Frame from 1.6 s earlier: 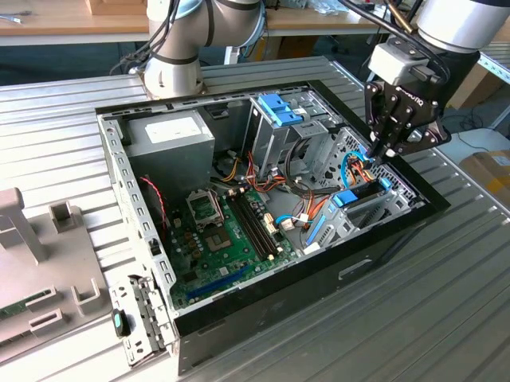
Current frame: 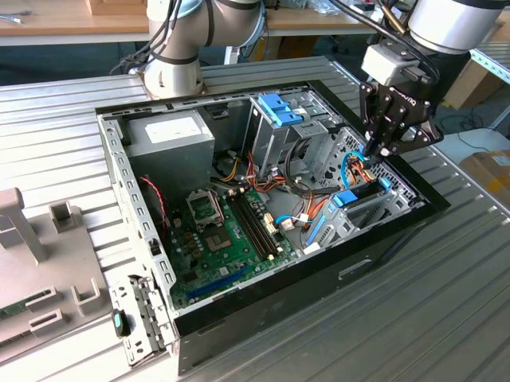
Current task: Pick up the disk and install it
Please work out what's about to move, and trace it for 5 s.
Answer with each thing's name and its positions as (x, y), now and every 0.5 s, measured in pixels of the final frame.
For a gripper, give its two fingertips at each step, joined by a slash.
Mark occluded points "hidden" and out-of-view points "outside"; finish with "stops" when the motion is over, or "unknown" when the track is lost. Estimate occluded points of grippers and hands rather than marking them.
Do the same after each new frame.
gripper: (370, 155)/(376, 161) (369, 157)/(375, 163) (369, 158)/(376, 164) (368, 160)/(374, 166) (368, 160)/(374, 166) (369, 160)/(374, 166) (370, 162)/(373, 164) (368, 161)/(371, 164) (371, 165)/(373, 168) stops

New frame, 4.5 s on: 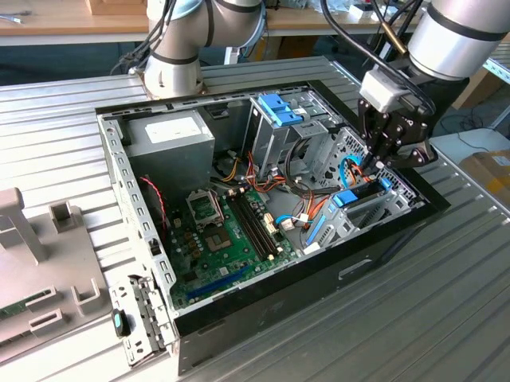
gripper: (369, 168)/(372, 171) (369, 168)/(372, 171) (369, 168)/(372, 171) (371, 170)/(373, 172) (374, 171)/(377, 174) (374, 171)/(376, 174) (372, 173)/(375, 176) (371, 175)/(373, 178) (369, 177)/(372, 180) stops

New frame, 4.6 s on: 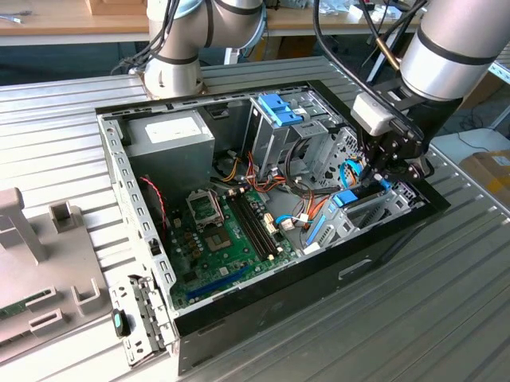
gripper: (369, 178)/(371, 181) (368, 179)/(371, 182) (368, 179)/(371, 182) (367, 181)/(370, 184) (366, 182)/(369, 185) (366, 183)/(368, 186) (366, 183)/(368, 186) (364, 181)/(370, 188) (369, 175)/(375, 182) (373, 169)/(379, 176) (373, 168)/(379, 175)

